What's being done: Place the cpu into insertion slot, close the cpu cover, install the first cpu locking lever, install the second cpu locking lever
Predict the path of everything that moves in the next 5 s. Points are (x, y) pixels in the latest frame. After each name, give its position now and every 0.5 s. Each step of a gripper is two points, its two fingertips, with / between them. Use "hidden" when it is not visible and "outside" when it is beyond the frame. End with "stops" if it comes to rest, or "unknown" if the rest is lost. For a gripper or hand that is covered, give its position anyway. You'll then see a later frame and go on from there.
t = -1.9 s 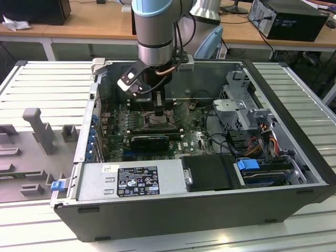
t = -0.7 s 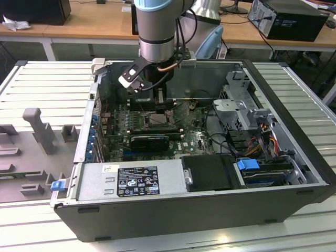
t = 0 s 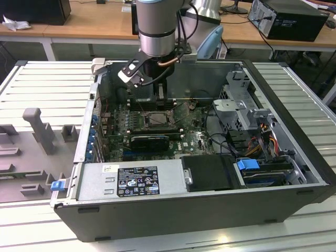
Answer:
gripper: (161, 110)/(161, 110) (161, 109)/(161, 109) (161, 107)/(161, 107) (161, 102)/(161, 101) (162, 100)/(162, 100) (162, 99)/(162, 99) (162, 98)/(162, 98) (165, 99)/(165, 99) (167, 99)/(167, 99) (167, 98)/(167, 97) (175, 98)/(175, 98)

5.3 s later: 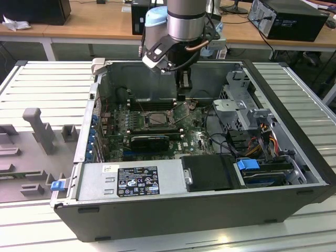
gripper: (180, 101)/(180, 100) (185, 104)/(185, 104) (189, 106)/(189, 106) (192, 106)/(192, 106) (195, 108)/(195, 108) (194, 110)/(194, 109) (193, 110)/(193, 110) stops

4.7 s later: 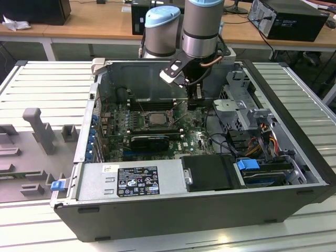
metal CPU socket cover: (179, 112) (178, 112) (178, 111) (177, 111) (175, 110) (174, 110) (172, 109) (171, 109) (169, 109) (167, 111) (164, 113)
gripper: (191, 110)/(191, 110) (190, 110)/(190, 110) (189, 110)/(189, 110) (187, 110)/(187, 110) (186, 110)/(186, 110) (184, 110)/(184, 110) (182, 110)/(182, 110) (179, 110)/(179, 110) (177, 110)/(177, 110) (171, 110)/(171, 110) (168, 111)/(168, 111)

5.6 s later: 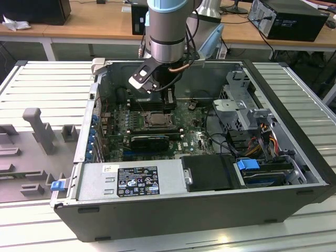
gripper: (166, 114)/(166, 113) (163, 114)/(163, 114) (162, 114)/(162, 114) (162, 114)/(162, 114) (162, 114)/(162, 114) (162, 114)/(162, 114) (161, 114)/(161, 114) (161, 114)/(161, 114) (159, 114)/(159, 114) stops

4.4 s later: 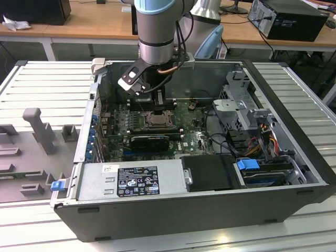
gripper: (158, 115)/(158, 115) (158, 115)/(158, 115) (157, 115)/(157, 115) (157, 114)/(157, 114) (157, 112)/(157, 112) (158, 106)/(158, 106) (158, 103)/(158, 103) (158, 98)/(158, 98) stops

